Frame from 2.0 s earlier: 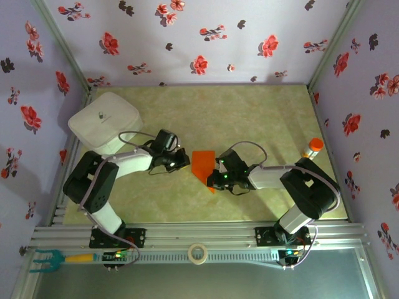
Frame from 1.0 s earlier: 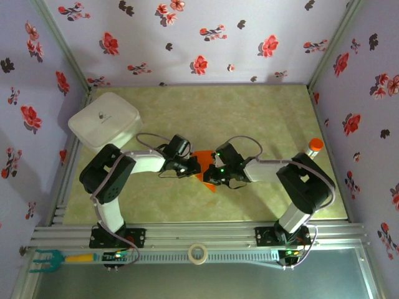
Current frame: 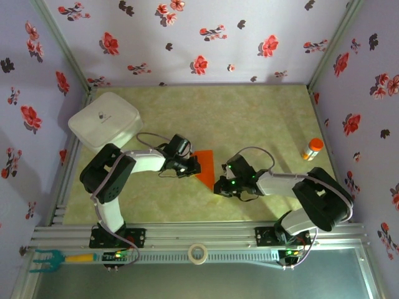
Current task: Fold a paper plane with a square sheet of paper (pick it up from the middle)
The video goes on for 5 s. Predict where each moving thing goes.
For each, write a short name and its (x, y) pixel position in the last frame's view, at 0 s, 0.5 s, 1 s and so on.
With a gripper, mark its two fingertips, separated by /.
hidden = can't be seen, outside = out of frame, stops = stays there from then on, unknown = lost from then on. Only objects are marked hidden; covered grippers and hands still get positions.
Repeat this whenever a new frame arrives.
robot's left gripper: (200, 172)/(200, 172) (200, 172)/(200, 172) (199, 172)/(200, 172) (203, 172)/(203, 172) (196, 171)/(196, 170) (188, 168)/(188, 168) (183, 160)/(185, 160) (180, 161)/(185, 159) (181, 163)/(186, 159) stops
robot's right gripper: (214, 192)/(215, 192) (209, 181)/(210, 182) (207, 183)/(207, 183) (207, 182)/(207, 183) (207, 182)/(207, 182) (208, 181)/(208, 181) (210, 170)/(215, 171) (210, 167)/(217, 168) (208, 168)/(214, 169) (208, 170)/(212, 170) (211, 170)/(212, 171)

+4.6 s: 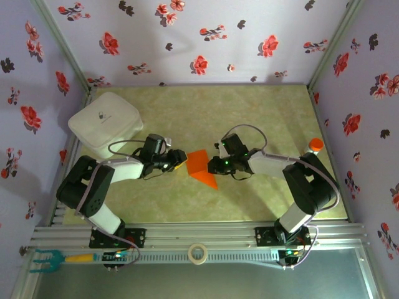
robot's left gripper: (183, 162)/(187, 158) (182, 164)/(188, 159) (186, 163)/(192, 158) (189, 162)/(195, 158) (194, 159)/(194, 159) (191, 155)/(191, 155) (192, 157)/(194, 155) stops
robot's right gripper: (209, 169)/(212, 170) (212, 171)/(213, 171) (212, 168)/(213, 168) (213, 167)/(214, 167) (213, 167)/(218, 168) (220, 165)/(229, 165) (212, 176)/(220, 171) (207, 178)/(213, 171) (208, 174)/(213, 168) stops

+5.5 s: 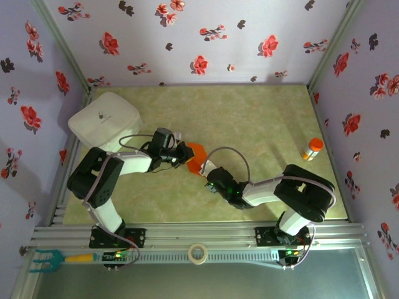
robot's left gripper: (195, 155)/(195, 155) (192, 157)/(197, 152) (184, 153)/(192, 147) (184, 154)/(192, 148) (184, 154)/(191, 148) (190, 157)/(191, 155) (197, 157)/(198, 156) (200, 159)/(201, 158) stops
robot's right gripper: (211, 172)/(212, 171) (209, 173)/(210, 172) (207, 175)/(209, 173) (205, 175)/(206, 174) stops

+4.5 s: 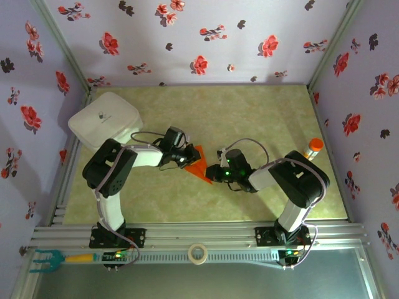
robot's right gripper: (205, 173)/(205, 173) (205, 173)/(205, 173) (205, 173)/(205, 173) (204, 174)/(206, 174) (207, 177)/(207, 178) (206, 178)/(208, 178) (208, 180)/(210, 181) (211, 183)/(211, 183) (213, 184)/(213, 184) (213, 186)/(214, 186) (216, 183)/(217, 184)

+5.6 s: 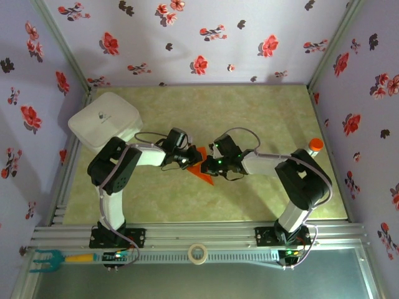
robot's right gripper: (201, 171)/(201, 171) (201, 174)/(201, 174) (203, 176)/(203, 176) (207, 181)/(207, 181) (212, 185)/(212, 185) (215, 188)/(215, 188) (216, 184)/(217, 184) (206, 170)/(206, 170) (208, 173)/(208, 173) stops

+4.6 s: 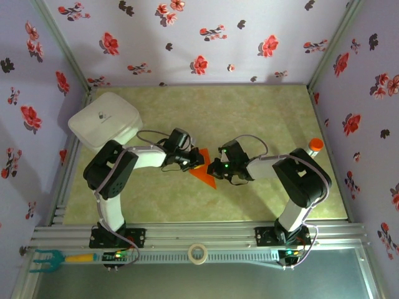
robot's left gripper: (205, 164)/(205, 164) (205, 164)/(205, 164) (205, 166)/(205, 166) (205, 166)/(205, 166) (205, 165)/(205, 164) (205, 163)/(205, 163) (197, 156)/(198, 156) (190, 150)/(190, 150) (185, 146)/(185, 146) (201, 152)/(202, 152) (198, 156)/(199, 156)

